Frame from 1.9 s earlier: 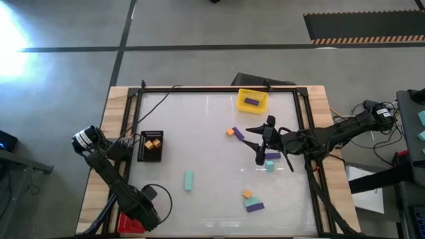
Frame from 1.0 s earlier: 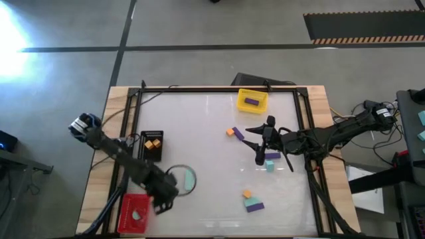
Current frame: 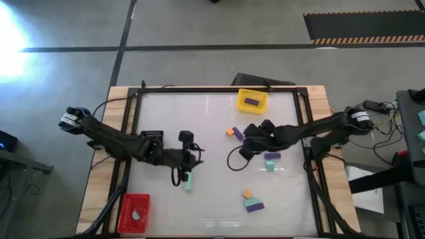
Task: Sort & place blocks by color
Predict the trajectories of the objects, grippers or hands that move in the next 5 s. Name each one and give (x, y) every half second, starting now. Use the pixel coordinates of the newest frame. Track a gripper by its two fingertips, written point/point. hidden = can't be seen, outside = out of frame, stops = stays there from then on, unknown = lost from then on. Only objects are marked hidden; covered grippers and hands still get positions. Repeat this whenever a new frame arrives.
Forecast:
purple rectangular block: (238, 133) (238, 133) hidden hidden hidden hidden hidden (250, 101) hidden hidden (250, 106)
robot's left gripper: (204, 150)/(203, 160) (198, 138)/(199, 148) (196, 134)/(197, 144) stops
robot's right gripper: (245, 141)/(250, 134) (246, 138)/(252, 132) (237, 136)/(242, 130) (234, 137)/(239, 132) (240, 134)/(242, 132) (246, 116)/(247, 113) (251, 100)/(252, 98) (251, 102)/(253, 98) (250, 104)/(253, 99) (244, 109)/(246, 105) (234, 127)/(237, 122)

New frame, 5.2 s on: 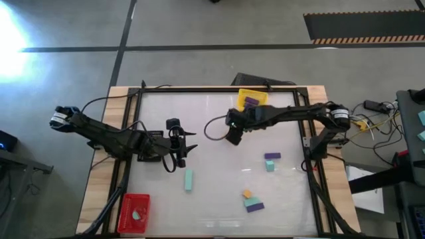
orange cube: hidden hidden hidden hidden (223, 146) (225, 146) (226, 147) (226, 148) (226, 149) (225, 150) (209, 146)
robot's left gripper: (196, 134)/(197, 144) (196, 134)/(197, 144) (196, 134)/(197, 144) (197, 136)/(199, 145) (211, 149)/(213, 159) (220, 151)/(223, 160) (222, 145)/(226, 154) (224, 146)/(227, 155) (225, 147)/(227, 153) (224, 147)/(226, 152) (208, 143)/(211, 148)
robot's right gripper: (233, 128)/(237, 122) (228, 138)/(235, 128) (225, 139)/(231, 131) (227, 141)/(229, 137) (221, 150)/(222, 146) (226, 152)/(225, 148) (225, 151)/(224, 148) (225, 153)/(224, 150) (225, 153)/(224, 149) (225, 154)/(225, 147) (233, 141)/(234, 134)

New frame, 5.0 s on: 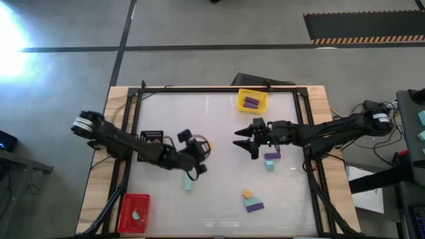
orange cube: (209, 146) hidden hidden hidden hidden hidden hidden (149, 154) hidden hidden hidden
robot's left gripper: (208, 143)/(211, 148) (152, 145)/(155, 149) (149, 145)/(149, 151) (148, 145)/(148, 151) (148, 145)/(148, 151) (148, 145)/(148, 154) (157, 141)/(159, 151) (185, 138)/(188, 148) (186, 135)/(189, 145) (185, 143)/(188, 153) (187, 152)/(189, 163)
robot's right gripper: (233, 141)/(234, 134) (237, 139)/(238, 130) (237, 139)/(238, 130) (237, 139)/(238, 131) (237, 140)/(238, 131) (237, 140)/(238, 131) (238, 142)/(239, 134) (251, 160)/(256, 155) (270, 167)/(278, 162) (267, 171)/(275, 165) (267, 170)/(272, 166)

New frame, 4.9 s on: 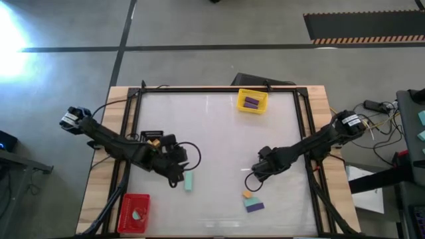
teal triangular block: hidden hidden (221, 170) (215, 168) (214, 168) (214, 168) (212, 168) hidden (145, 210) (135, 213) hidden
robot's left gripper: (186, 151)/(188, 162) (192, 155)/(194, 166) (203, 160)/(205, 171) (212, 162)/(213, 175) (216, 164)/(216, 175) (216, 165)/(216, 171) (214, 164)/(216, 170) (194, 173)/(197, 177) (155, 197)/(159, 200) (132, 204)/(138, 207) (131, 202)/(138, 205)
robot's right gripper: (267, 170)/(273, 166) (261, 172)/(264, 168) (222, 174)/(222, 169) (213, 169)/(213, 163) (213, 172)/(213, 166) (214, 173)/(213, 164) (225, 171)/(223, 157) (232, 161)/(230, 147) stops

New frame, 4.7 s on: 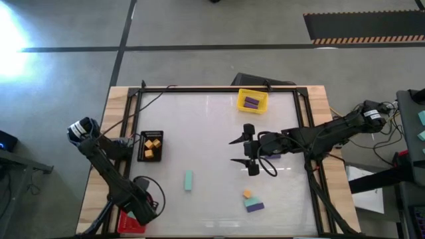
robot's left gripper: (132, 204)/(138, 207) (131, 202)/(138, 205) (147, 201)/(154, 204) (166, 193)/(172, 196) (182, 191)/(188, 194) (189, 178)/(195, 181) (186, 175)/(195, 178) stops

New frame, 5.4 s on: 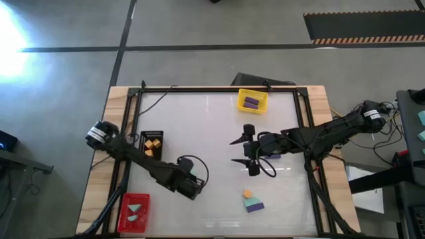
long teal block: (189, 178) (179, 187) hidden hidden hidden hidden hidden hidden hidden hidden (130, 207)
robot's left gripper: (188, 177)/(192, 179) (176, 189)/(180, 192) (135, 214)/(140, 215) (131, 211)/(137, 213) (128, 210)/(134, 212) (127, 207)/(133, 209) (127, 204)/(132, 206) (125, 204)/(134, 206) (126, 208)/(135, 211) (154, 204)/(161, 208) (196, 205)/(199, 214)

